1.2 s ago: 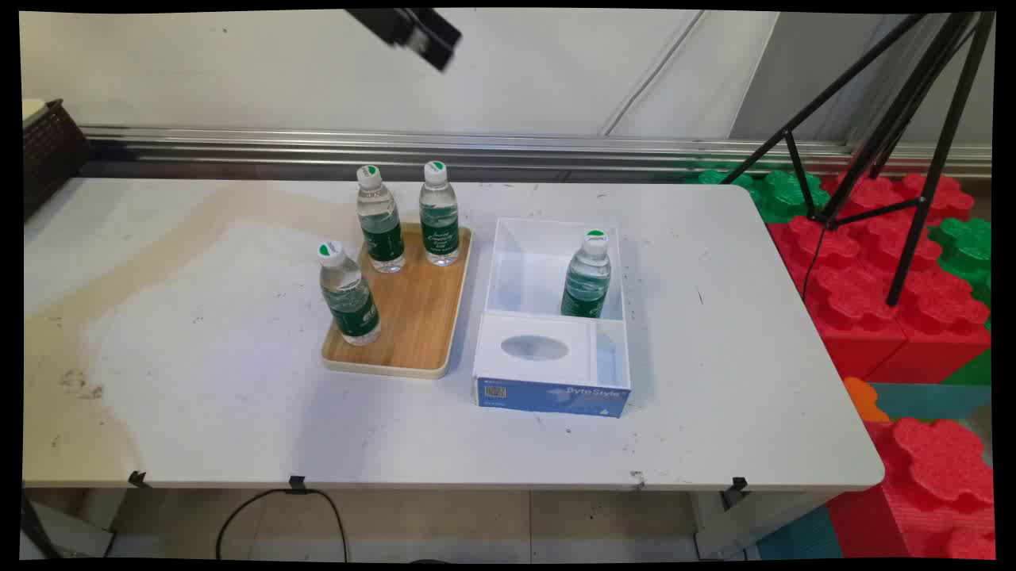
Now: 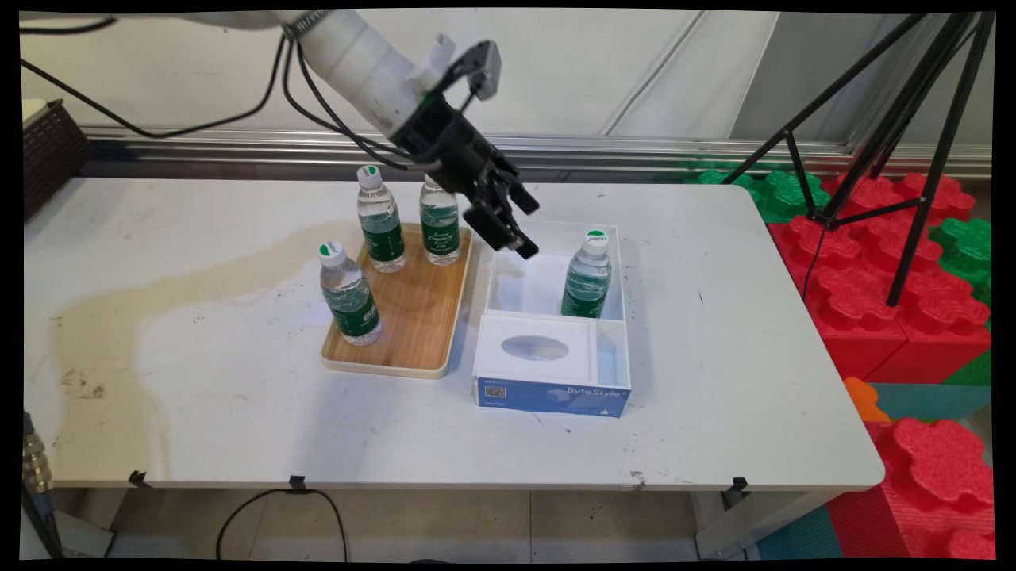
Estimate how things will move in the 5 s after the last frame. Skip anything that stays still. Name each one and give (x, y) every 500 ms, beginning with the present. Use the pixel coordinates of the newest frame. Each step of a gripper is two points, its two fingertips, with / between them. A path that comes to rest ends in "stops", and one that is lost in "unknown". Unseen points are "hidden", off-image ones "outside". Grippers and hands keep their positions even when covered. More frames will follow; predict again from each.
water bottle with green label: (586, 282) (586, 282) (586, 282) (587, 281) (589, 261) (589, 238) (571, 174) (529, 156) (490, 189) (456, 223) (438, 246)
black robot gripper: (530, 252)/(533, 208) (559, 269)/(558, 225) (581, 284)/(576, 240) (594, 292)/(588, 251) (598, 267)/(592, 235) (600, 240)/(594, 216) (581, 171)/(578, 149) (534, 155)/(532, 133) (495, 187)/(495, 164) (461, 221)/(463, 197) (443, 244)/(444, 220)

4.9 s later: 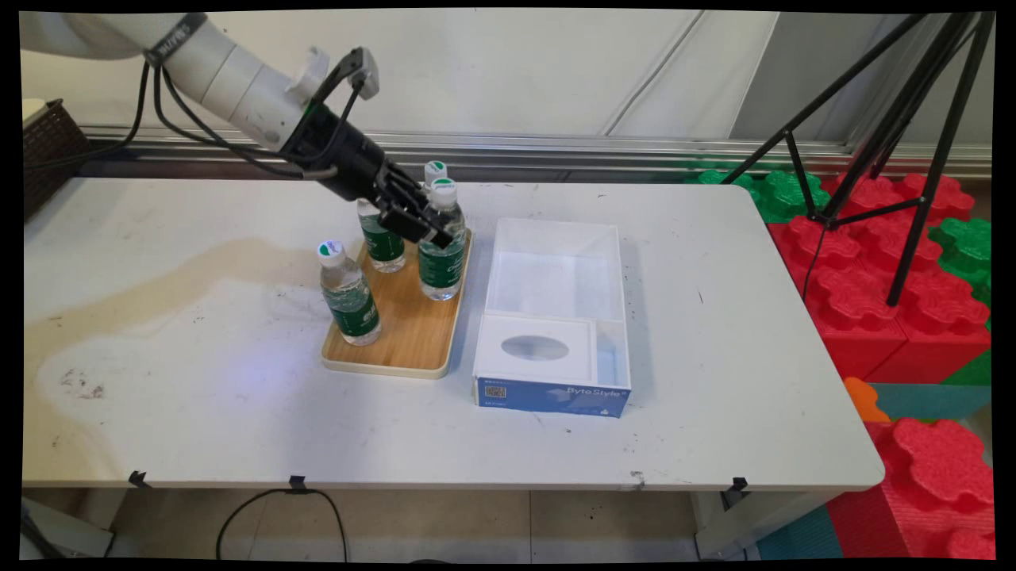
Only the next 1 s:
water bottle with green label: (441, 243) (429, 255) (429, 260)
black robot gripper: (446, 241)/(448, 217) (434, 253)/(436, 229) (435, 259)/(436, 236)

